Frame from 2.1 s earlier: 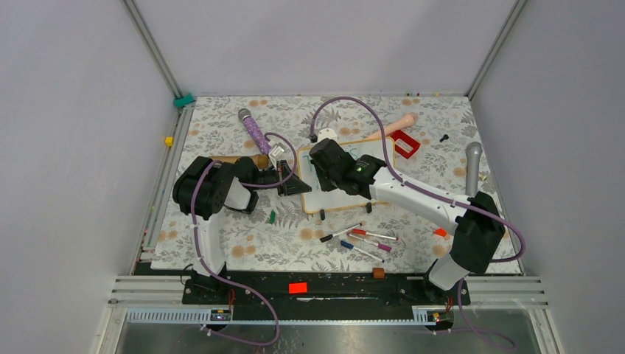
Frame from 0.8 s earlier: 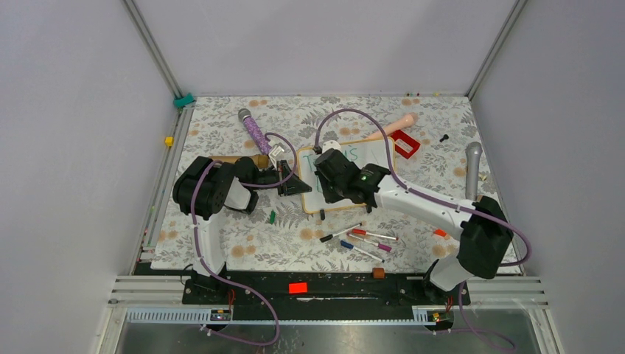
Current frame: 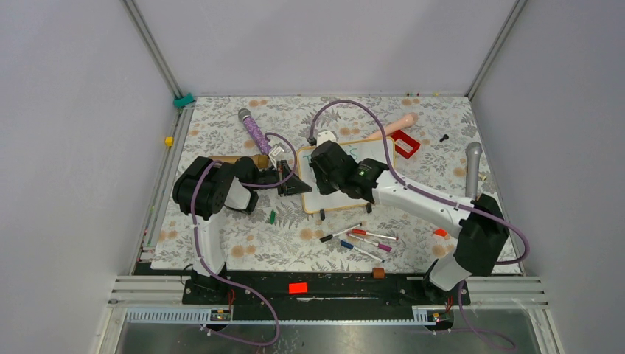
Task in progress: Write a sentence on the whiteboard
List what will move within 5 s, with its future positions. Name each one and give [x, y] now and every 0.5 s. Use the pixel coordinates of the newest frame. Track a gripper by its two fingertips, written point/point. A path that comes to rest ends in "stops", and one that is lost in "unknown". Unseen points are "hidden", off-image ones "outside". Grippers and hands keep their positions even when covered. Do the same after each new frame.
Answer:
robot's right gripper: [319, 183]/[322, 182] [320, 182]/[323, 182] [325, 182]/[328, 181] [332, 179]/[335, 178] [336, 180]/[339, 179] [338, 181]/[341, 180] [344, 184]/[346, 184] [352, 184]/[355, 184] [358, 184]/[361, 183] [345, 188]/[348, 188] [343, 187]/[345, 186]

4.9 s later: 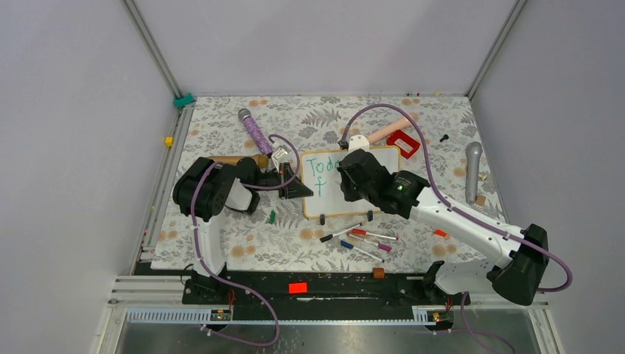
robot's right gripper: [343, 186]/[345, 185] [344, 186]/[347, 185] [344, 183]/[346, 183] [334, 188]/[337, 188] [334, 188]/[337, 187] [331, 185]/[334, 184] [330, 185]/[332, 185] [330, 189]/[333, 189] [332, 191]/[335, 191] [336, 190]/[338, 189] [335, 184]/[337, 183]

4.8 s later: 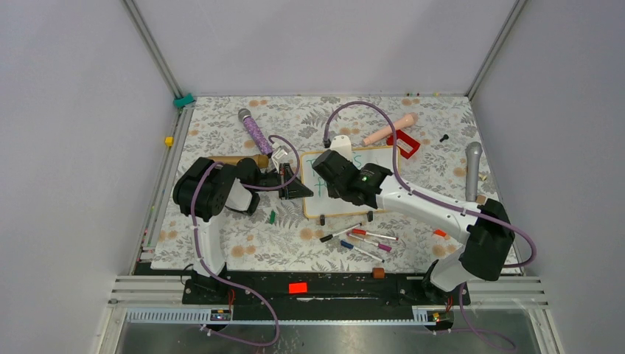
robot's right gripper: [335, 184]/[338, 184] [335, 187]/[338, 186] [337, 190]/[340, 190] [337, 187]/[340, 186] [339, 181]/[342, 181] [342, 178]/[345, 178] [341, 184]/[344, 184] [345, 193]/[347, 192] [349, 180]/[351, 180] [347, 176]/[350, 176] [349, 189]/[351, 189]

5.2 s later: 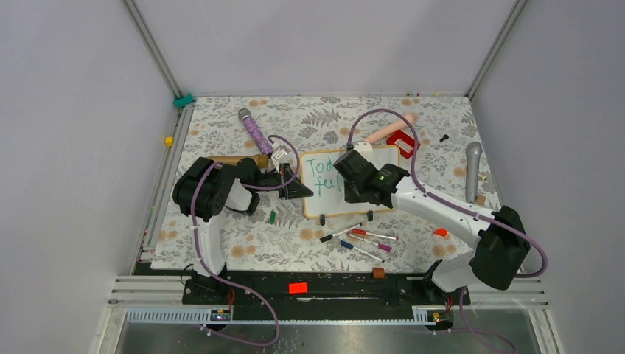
robot's right gripper: [350, 194]/[353, 194] [353, 186]/[356, 186] [367, 192]/[370, 192] [361, 188]/[364, 187] [365, 185]/[367, 185] stops

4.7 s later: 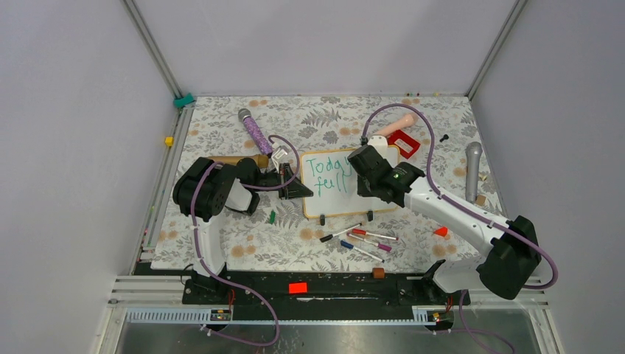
robot's right gripper: [364, 186]/[367, 186] [366, 181]/[369, 180] [370, 174]/[373, 174] [371, 174]/[374, 174] [373, 173]/[375, 173] [370, 178]/[373, 178] [373, 193]/[375, 193] [372, 184]/[375, 184] [369, 180]/[372, 180] [371, 176]/[373, 176] [376, 175]/[378, 175]

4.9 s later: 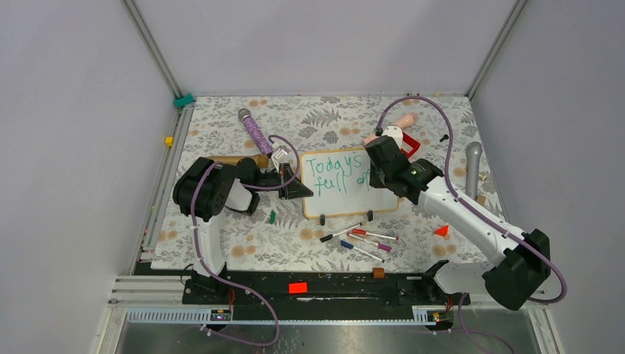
robot's right gripper: [375, 176]/[378, 176] [375, 179]/[377, 179] [363, 188]/[366, 188] [349, 200]/[352, 200] [337, 203]/[339, 203] [336, 199]/[338, 199] [331, 198]/[334, 197] [331, 204]/[334, 203] [333, 209]/[335, 208] [332, 206]/[335, 205] [333, 202]/[335, 201]

